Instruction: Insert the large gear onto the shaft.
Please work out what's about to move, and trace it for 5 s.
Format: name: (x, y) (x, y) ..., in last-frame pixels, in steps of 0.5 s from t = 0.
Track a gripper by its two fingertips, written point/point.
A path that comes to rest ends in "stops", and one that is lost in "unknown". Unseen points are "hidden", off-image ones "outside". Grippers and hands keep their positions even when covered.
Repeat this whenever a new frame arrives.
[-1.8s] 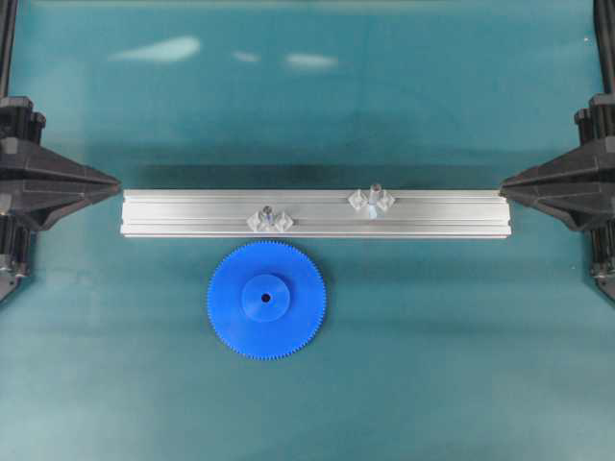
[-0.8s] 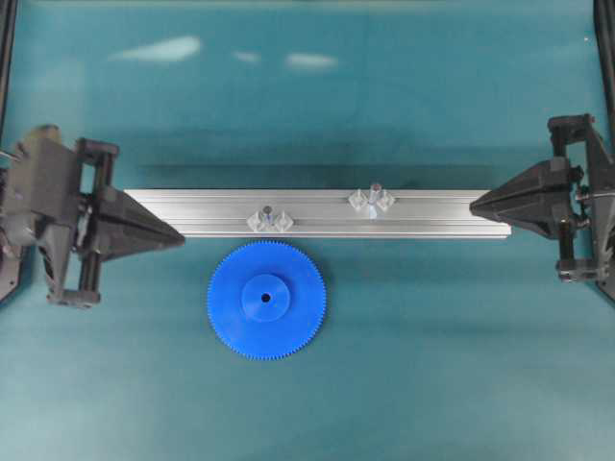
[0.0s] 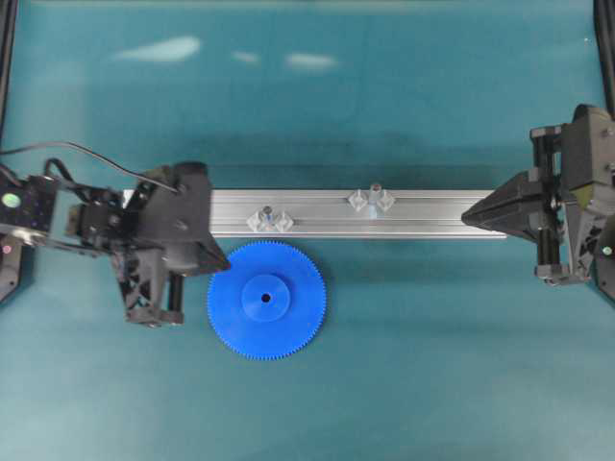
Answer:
robot's left gripper: (219, 265)/(218, 269) (240, 279)/(240, 283) (259, 296)/(259, 299) (260, 299)/(260, 302) (263, 299)/(263, 303) (264, 295)/(263, 307) (268, 271)/(262, 334) (269, 260)/(265, 323) (269, 267)/(265, 329) stops
robot's right gripper: (463, 220)/(463, 214) (465, 219)/(465, 213) (466, 218)/(466, 212) (466, 219)/(466, 213) (465, 218)/(465, 212) (465, 219)/(465, 213) (466, 219)/(466, 213) (477, 216)/(477, 210) (482, 218)/(482, 212) stops

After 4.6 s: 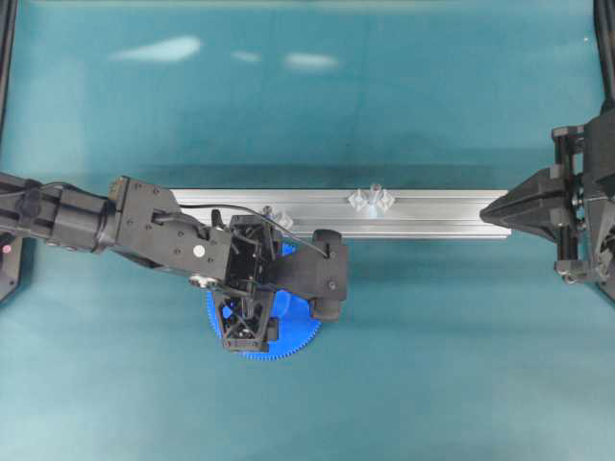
large blue gear: (266, 300) (266, 300) (266, 300) (266, 300) (266, 300) (266, 300) (266, 300) (265, 301) (261, 304) (270, 303) (279, 270)
robot's left gripper: (268, 268)/(265, 330) (268, 269)/(263, 331) (270, 272)/(265, 334) (265, 275)/(259, 336) (266, 275)/(261, 337) (266, 275)/(260, 336) (266, 280)/(261, 331) (267, 280)/(263, 330) (267, 279)/(262, 331) (275, 272)/(270, 327) (274, 242)/(270, 298)

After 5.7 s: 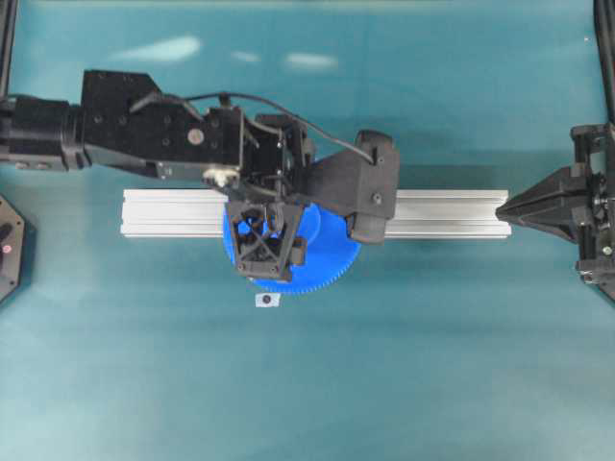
large blue gear: (292, 225) (322, 196) (355, 190) (367, 186) (372, 185) (377, 186) (379, 185) (379, 184) (379, 184) (375, 190) (373, 197)
robot's left gripper: (293, 190)/(287, 249) (324, 161)/(316, 220) (362, 158)/(354, 215) (375, 160)/(367, 215) (376, 162)/(369, 215) (384, 161)/(376, 213) (388, 158)/(381, 210) (387, 155)/(381, 207) (387, 155)/(381, 207) (389, 148)/(385, 207) (389, 150)/(387, 209)

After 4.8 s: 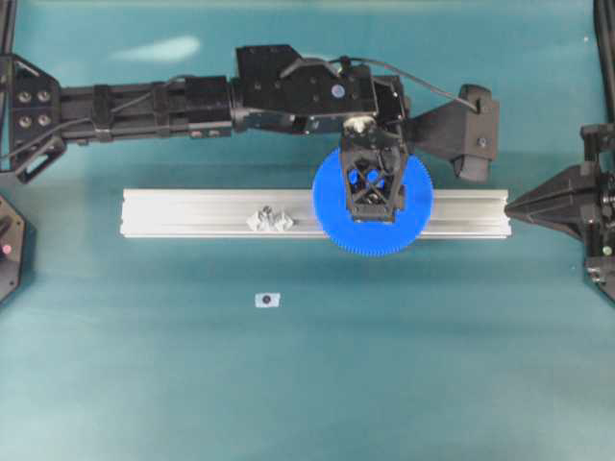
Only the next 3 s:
robot's left gripper: (390, 148)/(386, 207) (389, 150)/(387, 209) (394, 153)/(393, 213) (399, 151)/(399, 213) (379, 143)/(384, 208) (340, 151)/(345, 217) (306, 149)/(313, 216)

